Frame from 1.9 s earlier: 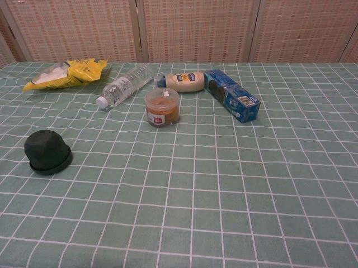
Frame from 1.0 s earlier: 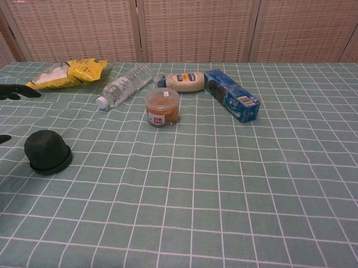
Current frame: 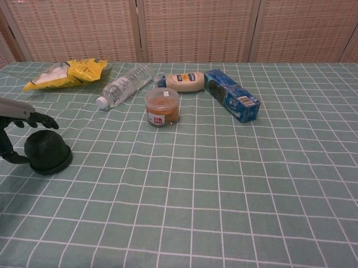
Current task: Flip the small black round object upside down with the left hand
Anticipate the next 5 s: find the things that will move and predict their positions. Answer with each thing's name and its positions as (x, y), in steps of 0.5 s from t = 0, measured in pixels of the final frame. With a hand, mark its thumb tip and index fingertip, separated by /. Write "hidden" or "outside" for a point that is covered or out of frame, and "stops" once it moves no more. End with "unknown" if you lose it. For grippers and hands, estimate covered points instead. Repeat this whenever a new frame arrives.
black dice cup: (47, 150) (47, 150) (47, 150) (44, 153) (40, 154) (36, 151) (72, 105) (75, 90) (60, 118) (32, 131) hidden
round black dice tray: (51, 160) (51, 160) (51, 160) (47, 163) (42, 164) (39, 161) (84, 113) (91, 95) (73, 126) (37, 141) hidden
left robot hand: (30, 160)/(58, 128) (36, 160)/(65, 131) (41, 164)/(69, 135) (41, 168)/(65, 145) (38, 170)/(60, 150) (35, 167)/(57, 145) (76, 112)/(88, 93) (79, 91)/(92, 75) (60, 123)/(86, 110) (26, 143)/(58, 128) outside

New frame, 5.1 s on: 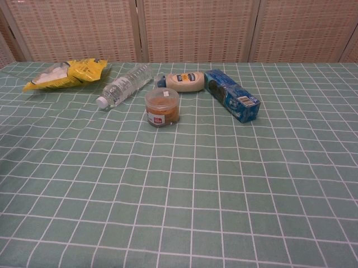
black dice cup: hidden (36, 92) (25, 128) (23, 142) (16, 145) (17, 144) (17, 143) (19, 139) (9, 127) (0, 123) (0, 133)
round black dice tray: hidden (45, 102) (30, 137) (28, 151) (21, 154) (21, 153) stops
left robot hand: outside (39, 107)/(58, 84) (25, 141)/(46, 122) (20, 156)/(46, 137) (8, 159)/(43, 135) (2, 154)/(42, 127) (0, 146)/(36, 124) (0, 142)/(32, 122) (0, 130)/(18, 111) (0, 126)/(3, 105) (0, 126)/(8, 99)

